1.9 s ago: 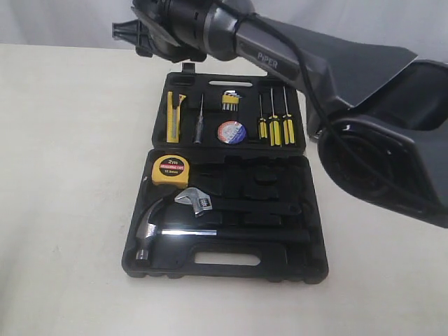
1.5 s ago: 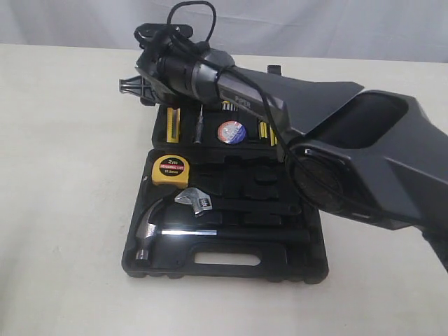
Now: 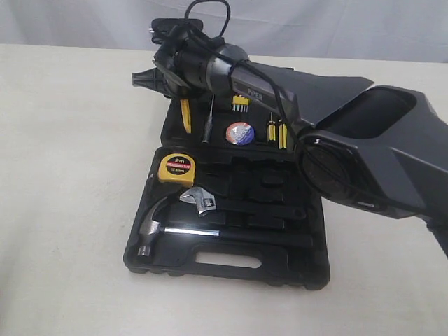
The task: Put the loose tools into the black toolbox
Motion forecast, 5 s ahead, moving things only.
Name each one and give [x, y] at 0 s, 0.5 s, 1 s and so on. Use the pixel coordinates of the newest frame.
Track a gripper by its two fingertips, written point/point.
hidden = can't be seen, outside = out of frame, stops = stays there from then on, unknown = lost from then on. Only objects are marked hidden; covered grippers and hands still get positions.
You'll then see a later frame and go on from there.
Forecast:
robot's right gripper: [176, 91]/[189, 91] [185, 79]/[197, 78] [182, 80]/[194, 81] [183, 87]/[203, 88] [173, 56]/[202, 57] [178, 68]/[178, 68] [175, 105]/[176, 105] [184, 112]/[184, 112] [179, 60]/[179, 60] [189, 97]/[189, 97] [185, 106]/[185, 106]

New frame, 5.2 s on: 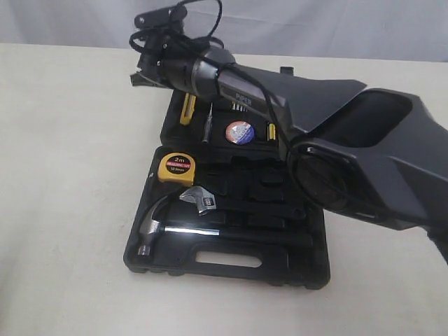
robot's right gripper: [187, 77]/[187, 77] [190, 56]/[190, 56] [187, 109]/[187, 109] [186, 55]/[186, 55] [181, 86]/[181, 86] [184, 91]/[184, 91] [187, 23]/[187, 23] [197, 6]/[198, 6] outside [405, 36]/[406, 36] [379, 59]/[404, 39]

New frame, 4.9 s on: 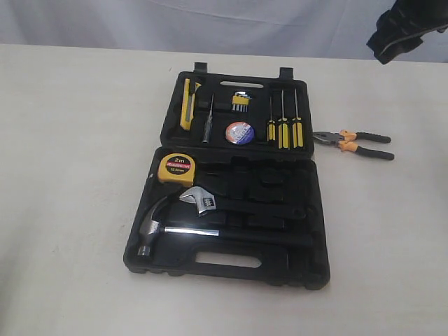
orange and black pliers: [354, 144] [354, 144] [354, 144] [354, 144] [354, 144] [354, 144] [354, 144] [354, 144] [342, 132] [323, 112] [276, 127]
robot's right gripper: [379, 59]/[404, 39] [378, 59]/[403, 39] [366, 48]/[392, 30] [354, 21]/[382, 4] [374, 86]/[385, 61] [353, 100]/[358, 76] [342, 136]/[340, 107] [337, 146]/[335, 120] [332, 157]/[330, 135] [337, 110]/[336, 95] [246, 131]/[247, 115]

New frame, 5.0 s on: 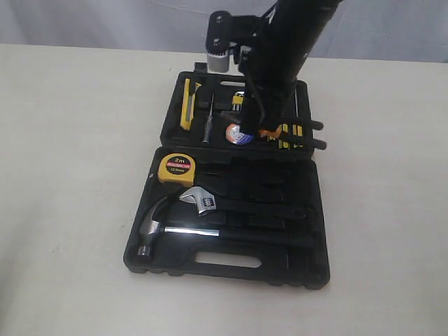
orange and black pliers: [276, 127] [267, 156] [267, 170] [261, 176] stops
robot's right gripper: [246, 131]/[247, 115] [239, 160]/[241, 145] [239, 173]/[242, 158] [234, 183]/[236, 168] [233, 191]/[237, 163] [233, 154]/[239, 122] [252, 77]/[253, 77] [255, 60]/[255, 60] [251, 62]/[251, 62] [226, 67]/[226, 67] [221, 144]/[221, 143]

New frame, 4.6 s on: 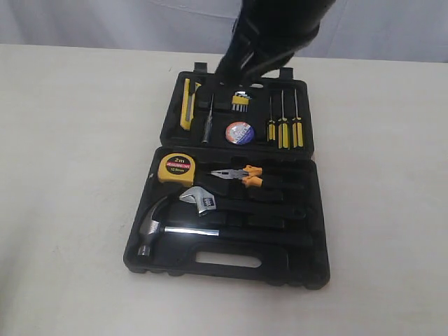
black toolbox: [230, 182] [230, 182] [230, 182] [230, 182] [230, 182] [231, 182] [235, 173] [242, 158] [238, 145] [235, 131] [233, 141]
robot's right gripper: [237, 78]/[237, 78] [220, 165]/[220, 165] [230, 229]/[230, 229] [211, 268]/[223, 223] [216, 293]/[219, 247] [214, 297]/[215, 261] [231, 270]/[230, 254] [224, 211]/[224, 196] [213, 132]/[211, 120] [216, 76]/[218, 68] [237, 91]/[239, 83]

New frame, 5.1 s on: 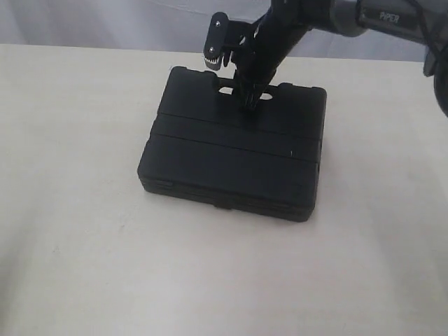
robot's right gripper: [237, 94]/[239, 86] [229, 95]/[239, 64] [228, 72]/[242, 38] [250, 36]/[264, 18] [306, 28]/[306, 28] [299, 72]/[299, 72] [342, 83]/[342, 83] [394, 155]/[394, 155] outside outside outside

